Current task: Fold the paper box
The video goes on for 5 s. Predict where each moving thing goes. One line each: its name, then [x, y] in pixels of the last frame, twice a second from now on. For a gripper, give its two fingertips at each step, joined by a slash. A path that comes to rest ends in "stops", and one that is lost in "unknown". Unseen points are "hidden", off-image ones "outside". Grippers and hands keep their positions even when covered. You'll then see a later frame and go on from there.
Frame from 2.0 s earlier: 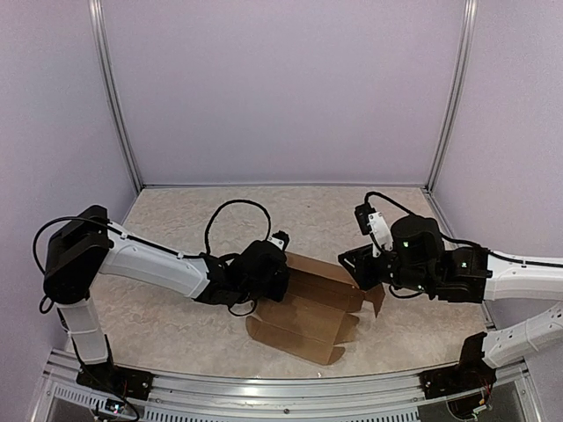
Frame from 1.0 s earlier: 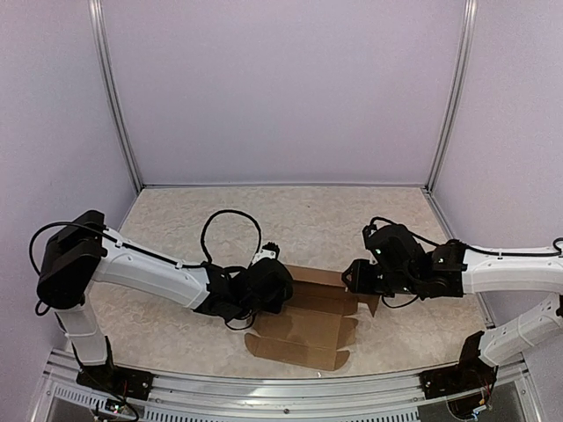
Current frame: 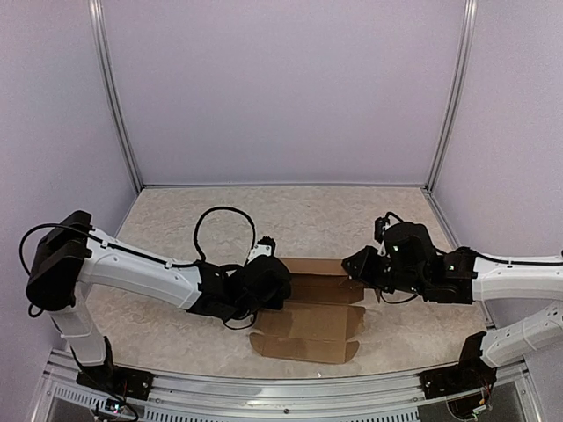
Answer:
brown cardboard box: [310, 307] [298, 291] [282, 271] [287, 260] [286, 256] [290, 258] [288, 259] [282, 260] [264, 260] [260, 259] [266, 257]
robot's left gripper: [273, 283]/[274, 284] [259, 272]/[260, 272] [236, 255]/[237, 255] [251, 255]/[252, 254] [257, 253]/[258, 253] [258, 253]/[259, 252] [256, 250]/[257, 250] [243, 251]/[244, 251] [220, 247]/[221, 247] [215, 244]/[216, 244] [221, 242]/[221, 242]
robot's right gripper: [343, 262]/[348, 265] [361, 240]/[372, 247] [377, 247]/[389, 253] [337, 244]/[347, 253] [329, 231]/[333, 240] [325, 235]/[327, 239] [343, 235]/[347, 242] [357, 260]/[363, 262] [321, 262]/[333, 264] [305, 265]/[317, 266] [317, 263]/[318, 263]

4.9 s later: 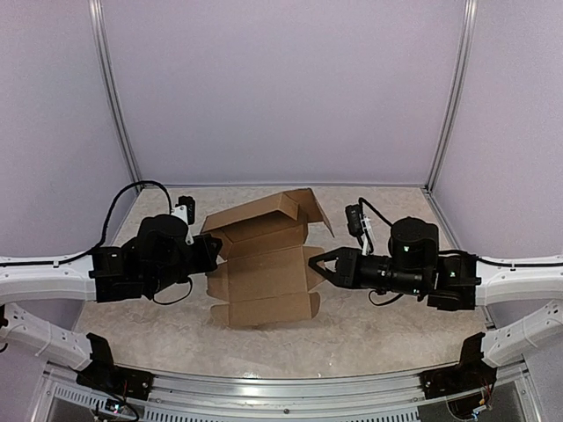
brown cardboard box: [264, 258] [272, 254] [278, 251] [278, 252] [270, 264] [261, 280] [257, 284] [251, 286] [249, 282] stops
robot's left gripper: [219, 242]/[219, 242] [229, 243]/[229, 243] [243, 242]/[244, 242] [243, 237]/[243, 237] [232, 237]/[232, 237] [225, 250]/[225, 250] [224, 255]/[224, 255] [219, 256]/[220, 256] [213, 255]/[213, 255] stops
robot's right gripper: [310, 262]/[314, 263] [324, 264]/[324, 264] [316, 264]/[316, 264] [318, 266]/[317, 264] [348, 260]/[351, 250] [342, 247]/[349, 229] [314, 260]/[320, 244] [298, 268]/[307, 252] [289, 261]/[300, 247] [279, 256]/[292, 245] [274, 255]/[289, 244]

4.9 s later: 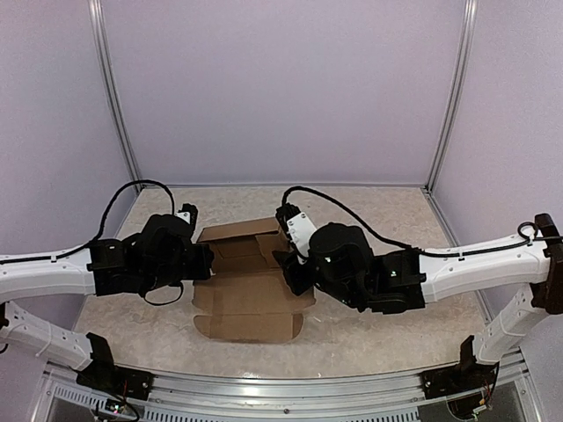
robot's right gripper: [274, 255]/[289, 244] [275, 248]/[291, 240] [287, 236]/[288, 236] [277, 238]/[289, 233] [276, 226]/[287, 221] [282, 219]/[283, 219] [281, 221]/[282, 221] [281, 225]/[281, 225] [284, 229]/[284, 228] [283, 234]/[288, 232] [265, 243]/[294, 233]

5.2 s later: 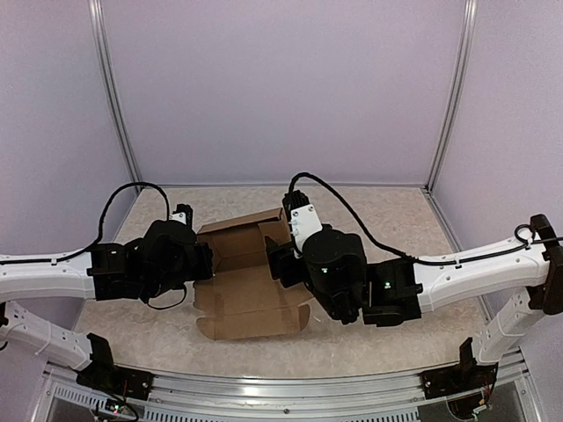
brown cardboard box: [251, 275] [261, 291] [281, 315] [293, 327] [294, 329] [293, 330] [295, 332] stops
robot's left gripper: [209, 253]/[210, 253] [222, 257]/[223, 257] [272, 278]/[272, 279] [289, 285]/[289, 286] [289, 287]/[291, 289] [286, 289]/[291, 294] [286, 290]/[292, 294] [291, 289]/[292, 290] [291, 289]/[292, 290] [290, 286]/[291, 287] [301, 281]/[302, 282]
robot's right gripper: [266, 240]/[301, 227] [290, 256]/[320, 232] [308, 248]/[331, 232] [299, 261]/[299, 261] [289, 264]/[289, 264] [286, 276]/[286, 276] [283, 277]/[283, 277] [282, 277]/[282, 277] [285, 275]/[285, 275] [318, 245]/[321, 244] [341, 268]/[341, 268]

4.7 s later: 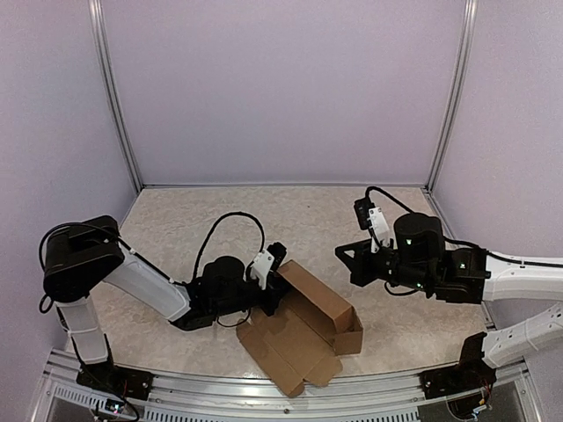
robot's left gripper: [294, 281]/[295, 282] [305, 282]/[306, 283] [309, 282]/[309, 283] [306, 284]/[306, 285] [307, 280]/[308, 281] [308, 279]/[308, 280] [309, 278]/[310, 279] [311, 281]/[311, 281] [310, 279]/[310, 280] [307, 278]/[307, 279] [302, 281]/[303, 282]
robot's right gripper: [337, 250]/[337, 250] [333, 271]/[333, 271] [315, 274]/[315, 274] [310, 274]/[310, 274] [308, 274]/[308, 274] [309, 273]/[309, 273] [311, 271]/[311, 271] [311, 267]/[311, 267] [313, 269]/[313, 269] [306, 270]/[306, 270] [304, 273]/[304, 273]

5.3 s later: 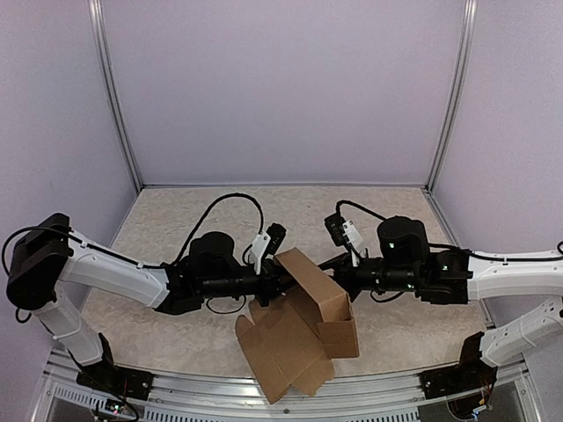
brown cardboard box: [297, 325] [294, 313] [280, 314] [277, 315] [275, 317] [272, 314] [271, 310] [274, 305] stops
robot's left gripper: [301, 275]/[301, 276] [279, 266]/[280, 267] [259, 272]/[260, 273] [255, 276]/[256, 276] [252, 279]/[253, 280] [248, 276]/[249, 277] [242, 276]/[243, 276] [244, 274]/[245, 275] [240, 272]/[241, 272] [234, 271]/[249, 273] [224, 265]/[246, 268]
robot's right gripper: [311, 273]/[311, 273] [339, 261]/[352, 253] [349, 277]/[365, 265] [344, 300]/[358, 284] [327, 313]/[337, 298] [307, 309]/[318, 296] [297, 294]/[314, 283] [301, 276]/[319, 269] [312, 263]/[312, 263] [307, 260]/[307, 260] [305, 260]/[306, 260]

